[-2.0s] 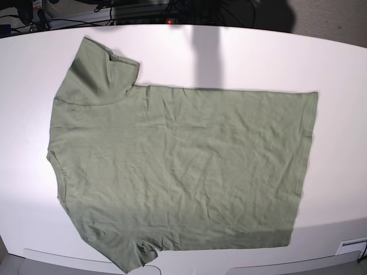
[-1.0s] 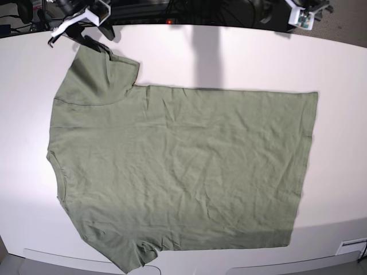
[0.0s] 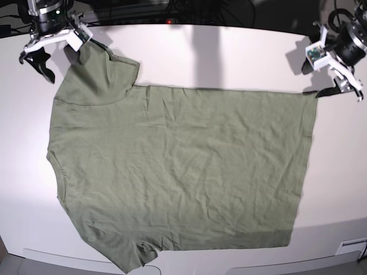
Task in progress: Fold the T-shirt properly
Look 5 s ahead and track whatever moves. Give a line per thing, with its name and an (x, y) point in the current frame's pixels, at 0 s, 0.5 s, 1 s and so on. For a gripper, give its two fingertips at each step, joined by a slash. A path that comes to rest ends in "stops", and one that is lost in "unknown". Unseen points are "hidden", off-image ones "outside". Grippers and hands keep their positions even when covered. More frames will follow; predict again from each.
robot's left gripper: (316, 94)/(305, 73) (305, 98)/(297, 78) (308, 103)/(302, 85) (321, 99)/(317, 81) (297, 100)/(291, 84) (291, 80)/(289, 74) (289, 85)/(287, 79) (287, 82)/(287, 81) stops
robot's right gripper: (76, 58)/(57, 77) (100, 41)/(80, 61) (109, 36)/(91, 56) (109, 36)/(91, 56) (109, 37)/(91, 57) (109, 38)/(91, 58) (109, 39)/(91, 59) (103, 32)/(88, 49) (101, 27)/(89, 42) (98, 26)/(88, 42) (126, 23)/(114, 38)

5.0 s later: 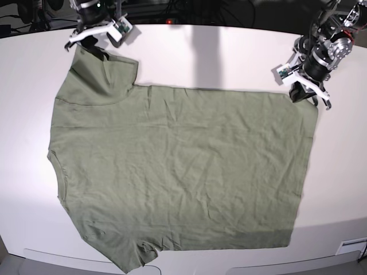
robot's left gripper: (287, 81)/(287, 80) (286, 81)/(286, 80) (286, 80)/(286, 80) (285, 80)/(285, 80) (285, 80)/(285, 80) (285, 80)/(285, 80) (285, 80)/(285, 80) (285, 80)/(285, 80) (285, 80)/(285, 80) (285, 80)/(285, 80) (277, 80)/(277, 80)
robot's right gripper: (126, 23)/(114, 38) (113, 25)/(102, 41) outside/(71, 15) (122, 3)/(114, 23) (128, 35)/(117, 54) (110, 30)/(102, 47) (106, 35)/(97, 53) (95, 37)/(87, 54) (84, 38)/(79, 50) (90, 48)/(89, 48) (86, 73)/(86, 73)

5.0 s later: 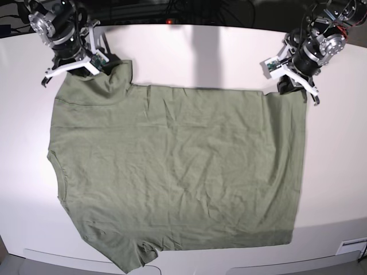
olive green T-shirt: (173, 164) (174, 168) (173, 176) (173, 187) (173, 189) (173, 192) (173, 193) stops
robot's left gripper: (277, 80)/(277, 80) (281, 101)/(281, 101) (286, 132)/(286, 131) (296, 149)/(296, 149) (277, 165)/(277, 165) (279, 174)/(278, 173) (275, 174)/(274, 174) (274, 173)/(274, 172) (278, 188)/(278, 187) (284, 186)/(284, 185) (281, 197)/(281, 197)
robot's right gripper: (86, 73)/(86, 73) (105, 118)/(104, 119) (97, 154)/(97, 154) (85, 183)/(84, 184) (83, 200)/(82, 200) (75, 212)/(74, 212) (90, 215)/(89, 215) (89, 196)/(89, 196) (104, 198)/(103, 199) (98, 208)/(97, 208) (96, 209)/(95, 209)

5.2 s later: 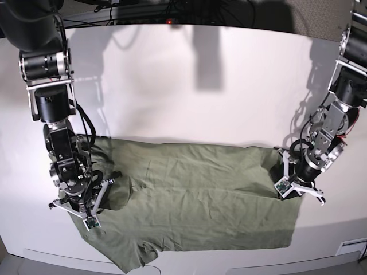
olive green T-shirt: (173, 195) (173, 195) (173, 195) (173, 195) (173, 195) (173, 195) (173, 194) (173, 192) (172, 186) (171, 179) (171, 179)
robot's left gripper: (279, 196)/(278, 196) (279, 197)/(279, 196) (296, 222)/(287, 212) (300, 195)/(288, 190) (277, 167)/(266, 160) (277, 167)/(266, 160) (277, 173)/(266, 168) (270, 166)/(259, 163) (284, 153)/(274, 151) (296, 129)/(286, 128) (306, 167)/(296, 165)
robot's right gripper: (95, 209)/(95, 209) (94, 208)/(94, 208) (94, 207)/(94, 207) (95, 209)/(94, 210) (104, 228)/(89, 234) (100, 214)/(85, 217) (97, 180)/(83, 180) (102, 169)/(88, 170) (105, 145)/(91, 148) (107, 129)/(93, 133) (107, 127)/(93, 131)

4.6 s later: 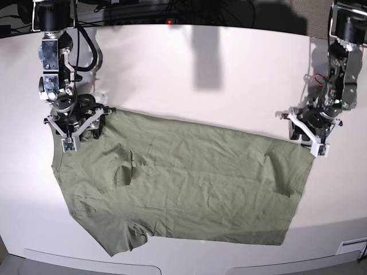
olive green T-shirt: (171, 178) (171, 179) (170, 178) (170, 178) (171, 176) (170, 174) (170, 172) (170, 171) (170, 169) (174, 158) (179, 146)
robot's left gripper: (295, 125)/(285, 124) (307, 183)/(296, 180) (284, 170)/(274, 168) (283, 163)/(273, 162) (293, 140)/(284, 138) (298, 141)/(288, 139) (283, 157)/(274, 152) (282, 157)/(272, 153) (283, 139)/(274, 134) (292, 119)/(282, 115) (291, 100)/(281, 95)
robot's right gripper: (108, 127)/(93, 131) (107, 127)/(93, 131) (107, 127)/(93, 131) (107, 127)/(93, 131) (109, 125)/(94, 129) (104, 116)/(90, 121) (106, 117)/(92, 122) (105, 117)/(90, 122) (107, 107)/(93, 113) (106, 89)/(92, 97) (101, 83)/(87, 91)

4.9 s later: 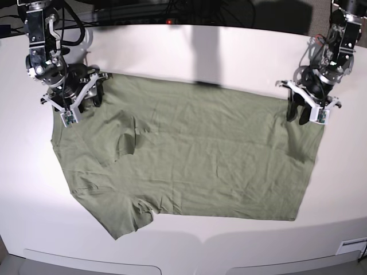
olive green T-shirt: (178, 150) (183, 134) (186, 121) (185, 114) (180, 106) stops
robot's left gripper: (291, 106)/(281, 102) (302, 75)/(292, 71) (307, 56)/(297, 52) (305, 51)/(295, 47) (305, 50)/(294, 46) (303, 40)/(293, 35) (303, 47)/(293, 42) (310, 56)/(299, 51) (311, 74)/(299, 68) (307, 124)/(294, 120) (310, 123)/(292, 118)
robot's right gripper: (104, 86)/(90, 94) (98, 81)/(85, 89) (101, 67)/(88, 76) (101, 53)/(87, 62) (88, 42)/(74, 51) (89, 48)/(75, 56) (91, 48)/(76, 56) (91, 56)/(77, 64) (94, 68)/(79, 77) (111, 110)/(95, 116) (111, 112)/(95, 119)

